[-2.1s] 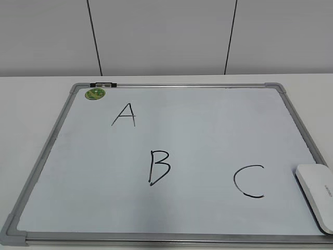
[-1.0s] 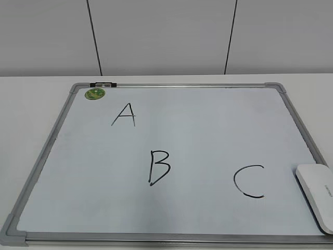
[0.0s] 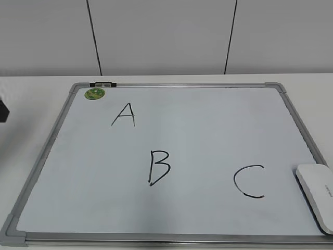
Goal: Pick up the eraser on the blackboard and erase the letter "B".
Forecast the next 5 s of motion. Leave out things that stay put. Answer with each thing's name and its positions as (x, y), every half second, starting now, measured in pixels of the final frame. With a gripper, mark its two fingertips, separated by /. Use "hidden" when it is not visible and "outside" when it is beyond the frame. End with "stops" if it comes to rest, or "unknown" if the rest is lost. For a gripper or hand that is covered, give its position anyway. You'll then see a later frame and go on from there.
left gripper: (4, 122)/(0, 122) (38, 130)/(13, 130) (52, 135)/(33, 136) (55, 141)/(39, 143) (55, 142)/(42, 144) (54, 143)/(43, 145) (53, 143)/(44, 145) stops

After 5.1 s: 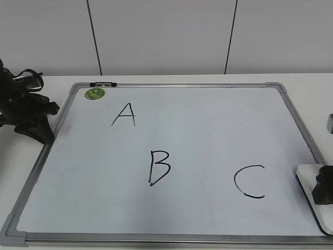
white board eraser: (322, 198) (322, 195) (312, 177) (264, 150) (200, 143) (189, 152) (183, 150) (145, 172) (136, 176) (163, 160) (194, 141)
right gripper: (316, 203)/(332, 201) (310, 203)/(332, 199) (297, 182)/(325, 175) (248, 156)/(278, 144) (190, 153)/(213, 138) (179, 161)/(201, 145) (175, 160)/(196, 143) (132, 185)/(156, 166) (119, 192)/(146, 171) (149, 173)/(174, 153) (184, 149)/(207, 133)

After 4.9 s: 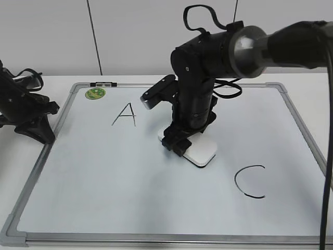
white board eraser: (187, 145) (235, 126) (304, 132) (302, 134) stops
left gripper: (52, 143)/(45, 144) (52, 143)/(45, 144) (52, 143)/(45, 144) (52, 143)/(45, 144) (52, 143)/(45, 144) (52, 143)/(45, 144) (55, 141)/(41, 144) (42, 79)/(19, 82) outside outside outside
right gripper: (177, 154)/(200, 137) (223, 131)/(250, 118) (288, 134)/(323, 128) (288, 136)/(322, 132) (287, 139)/(321, 136) (285, 128)/(318, 128) (293, 98)/(329, 96) (319, 64)/(332, 63) outside outside outside

